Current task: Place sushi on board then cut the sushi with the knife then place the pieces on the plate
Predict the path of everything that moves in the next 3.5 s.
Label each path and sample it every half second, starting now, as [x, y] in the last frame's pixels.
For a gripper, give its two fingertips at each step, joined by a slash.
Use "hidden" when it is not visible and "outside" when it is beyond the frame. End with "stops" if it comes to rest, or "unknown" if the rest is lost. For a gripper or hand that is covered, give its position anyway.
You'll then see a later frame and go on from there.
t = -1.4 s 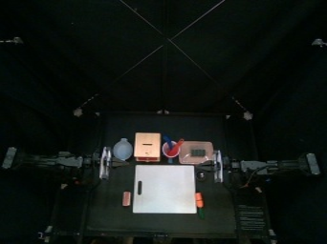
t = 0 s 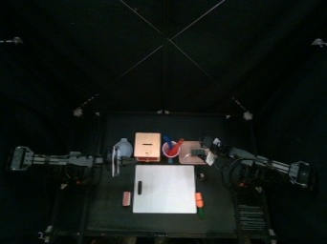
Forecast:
dark green sushi roll: [198, 152] [198, 152] [198, 152] [198, 152] [198, 152] [196, 152] [190, 160] [183, 167]
robot's right gripper: [195, 156]/[200, 147] [196, 156]/[199, 146] [197, 156]/[199, 146] [196, 158]/[197, 148] [196, 157]/[197, 149] [195, 155]/[198, 148] [188, 166]/[193, 160] [181, 175]/[186, 171]

